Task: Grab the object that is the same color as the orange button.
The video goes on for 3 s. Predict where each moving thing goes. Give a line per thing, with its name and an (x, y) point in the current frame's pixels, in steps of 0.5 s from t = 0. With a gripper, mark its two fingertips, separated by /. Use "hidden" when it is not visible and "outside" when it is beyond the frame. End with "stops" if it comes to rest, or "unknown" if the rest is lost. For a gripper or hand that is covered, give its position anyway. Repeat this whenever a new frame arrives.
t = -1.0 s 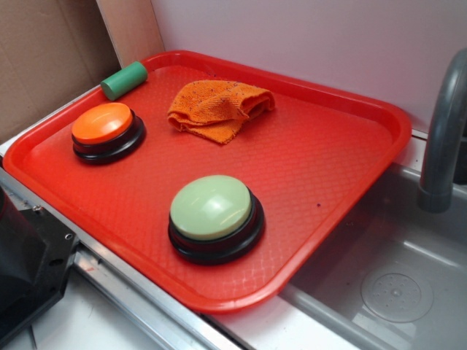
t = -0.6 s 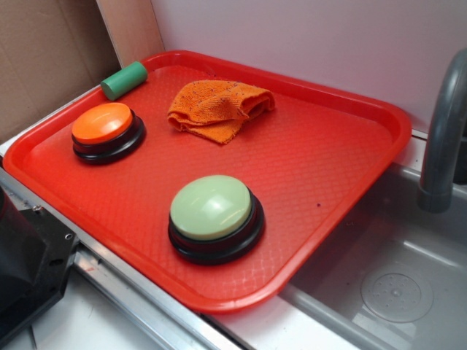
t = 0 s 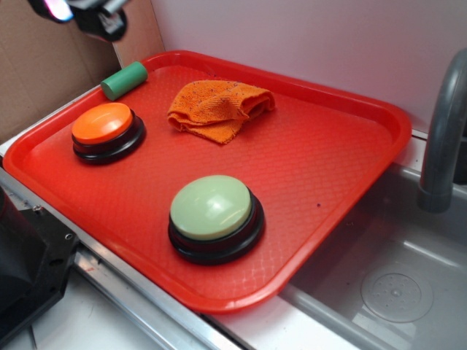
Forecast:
orange cloth: (218, 109) (218, 109) (220, 109) (221, 109) (221, 108) (218, 106) (212, 101)
robot's right gripper: (70, 20)/(111, 32) (129, 63)/(168, 73) (161, 93)/(199, 104) (184, 107)/(214, 116) (194, 110)/(209, 114) (187, 104)/(199, 109) (175, 54)/(187, 58)

